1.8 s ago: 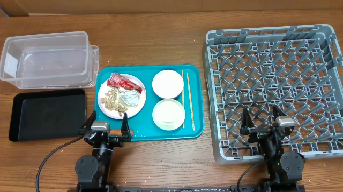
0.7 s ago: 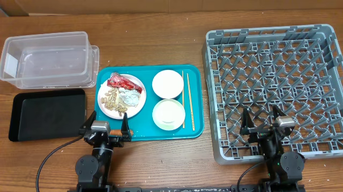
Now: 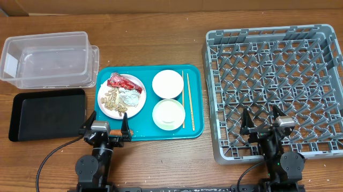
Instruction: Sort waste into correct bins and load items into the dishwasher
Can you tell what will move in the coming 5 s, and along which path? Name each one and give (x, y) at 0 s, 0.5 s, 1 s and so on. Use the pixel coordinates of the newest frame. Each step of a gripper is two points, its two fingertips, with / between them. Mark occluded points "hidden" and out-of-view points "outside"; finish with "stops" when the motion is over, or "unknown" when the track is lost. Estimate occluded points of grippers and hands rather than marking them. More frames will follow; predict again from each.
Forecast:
crumpled white napkin: (129, 97) (129, 97) (129, 97) (129, 97) (129, 97) (130, 97) (125, 90) (116, 78) hidden (64, 74) (64, 74)
robot's left gripper: (96, 112)/(125, 113) (97, 113)/(125, 114) (92, 110)/(122, 109) (91, 100)/(120, 96) (100, 95)/(126, 90) (123, 96)/(130, 94) (126, 95)/(126, 95) (92, 59)/(92, 58) (54, 58)/(61, 53) (81, 70)/(95, 61) (119, 80)/(132, 70)
robot's right gripper: (245, 109)/(273, 106) (248, 109)/(275, 108) (256, 100)/(285, 103) (250, 93)/(280, 98) (250, 94)/(280, 99) (251, 94)/(280, 99) (251, 94)/(280, 99) (251, 95)/(280, 100) stops

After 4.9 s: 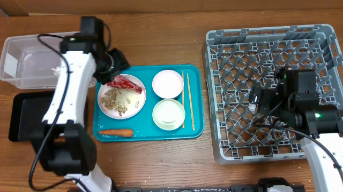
red snack wrapper: (124, 83) (126, 84) (127, 86) (127, 85) (122, 78) (120, 75) hidden (69, 59) (72, 57) stops
robot's left gripper: (115, 78)/(128, 68) (129, 90)/(140, 81) (133, 92)/(138, 88) (134, 92)/(134, 92) (128, 81)/(129, 81) (123, 79)/(123, 79) (73, 63)/(73, 63) (63, 70)/(72, 59) (112, 79)/(127, 73) (153, 108)/(167, 109) (158, 116)/(159, 116)

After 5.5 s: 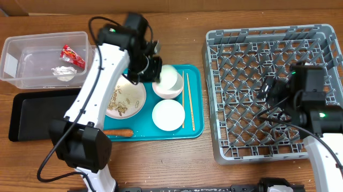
white cup: (167, 77) (204, 68) (220, 75) (221, 76) (235, 75) (286, 76) (298, 101) (308, 121) (305, 120) stops
robot's left gripper: (162, 79)/(162, 79) (195, 70)/(195, 70) (210, 76)/(210, 76) (211, 76)/(213, 76) (181, 83)/(190, 82) (109, 74)/(122, 70) (101, 74)/(113, 70) (98, 75)/(115, 70) (93, 79)/(117, 72) (72, 90)/(98, 76) (58, 95)/(87, 78)
robot's right gripper: (261, 84)/(290, 93) (222, 88)/(231, 75) (222, 90)/(228, 73) (224, 87)/(226, 76) (229, 84)/(240, 79) (298, 82)/(315, 91) (318, 108)/(332, 121) (308, 106)/(330, 128) (276, 82)/(295, 96) (197, 89)/(220, 86) (178, 111)/(193, 108)

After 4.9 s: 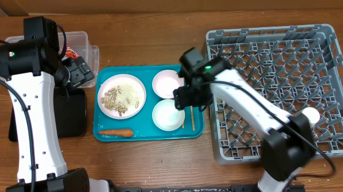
white bowl: (168, 115) (168, 115) (169, 116) (176, 105) hidden (336, 47) (300, 49) (290, 61) (290, 61) hidden hidden
robot's right gripper: (177, 107)/(195, 104) (182, 111)/(189, 110) (185, 114)/(185, 114) (200, 90)/(200, 90) (302, 39)/(302, 39) (341, 54)/(341, 54) (291, 68)/(302, 69) (246, 51)/(269, 53) (176, 73)/(193, 71) (180, 83)/(181, 83) (214, 47)/(214, 47)

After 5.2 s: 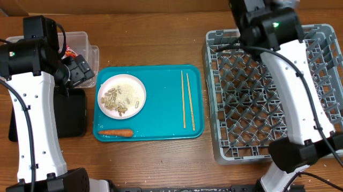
pale pink bowl: hidden (288, 44) (276, 57) (263, 64) (256, 74) (251, 79) (251, 79) (251, 79) (251, 79) (251, 79) hidden
wooden chopstick: (183, 99) (183, 99) (183, 99) (183, 99) (183, 99) (183, 99) (183, 99) (184, 99) (185, 100) (184, 105) (213, 90)
robot's right gripper: (286, 39)/(286, 39) (297, 59)/(297, 59) (277, 66)/(277, 66) (253, 77)/(264, 82) (237, 62)/(264, 71) (184, 86)/(209, 85) (173, 111)/(192, 108) (175, 115)/(191, 112) (183, 115)/(190, 114) (186, 120)/(186, 120) (215, 103)/(215, 103)

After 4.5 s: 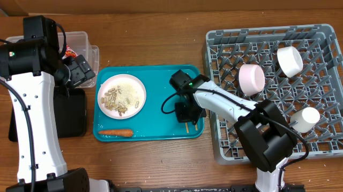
wooden chopstick: (184, 105) (213, 90) (222, 101) (220, 105) stops
wooden chopstick: (192, 102) (192, 102) (192, 102) (192, 102) (192, 102) (191, 103) (200, 100) (217, 95) (231, 91) hidden hidden
robot's left gripper: (59, 94)/(88, 76) (59, 94)/(88, 76) (60, 94)/(88, 76) (60, 94)/(88, 76) (60, 94)/(88, 76) (60, 94)/(88, 76) (60, 94)/(88, 76) (60, 94)/(88, 76) (60, 94)/(88, 77) (62, 94)/(90, 76) (102, 81)/(131, 71)
robot's right gripper: (186, 120)/(186, 120) (215, 103)/(215, 103) (226, 117)/(228, 116) (213, 89)/(226, 87) (184, 99)/(197, 96) (186, 110)/(197, 107) (194, 111)/(194, 111) (221, 81)/(221, 81) (229, 99)/(229, 99) (222, 104)/(231, 103) (264, 87)/(284, 93)

